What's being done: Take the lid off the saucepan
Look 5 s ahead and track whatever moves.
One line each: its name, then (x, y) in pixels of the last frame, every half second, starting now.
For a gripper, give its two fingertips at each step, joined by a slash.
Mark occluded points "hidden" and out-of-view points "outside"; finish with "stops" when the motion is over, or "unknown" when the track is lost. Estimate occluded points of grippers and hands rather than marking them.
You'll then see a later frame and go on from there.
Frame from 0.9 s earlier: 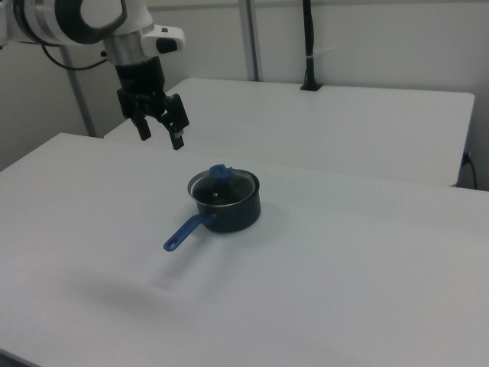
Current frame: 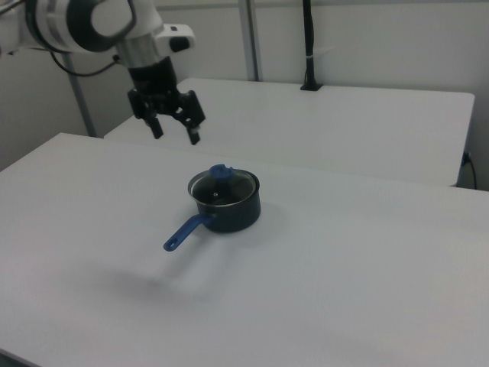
glass lid with blue knob: (222, 186) (222, 186) (222, 186) (219, 184) (207, 176) (195, 168) (169, 188) (133, 227) (118, 247) (122, 252) (126, 257)
gripper: (195, 143)/(161, 137) (231, 157)/(204, 149) (235, 173)/(212, 163) (233, 179)/(212, 170) (232, 178)/(217, 170) (229, 165)/(213, 158) (158, 166)/(140, 161) (131, 221)/(112, 218) (135, 238)/(115, 238) (138, 208)/(111, 208) (151, 143)/(125, 140)

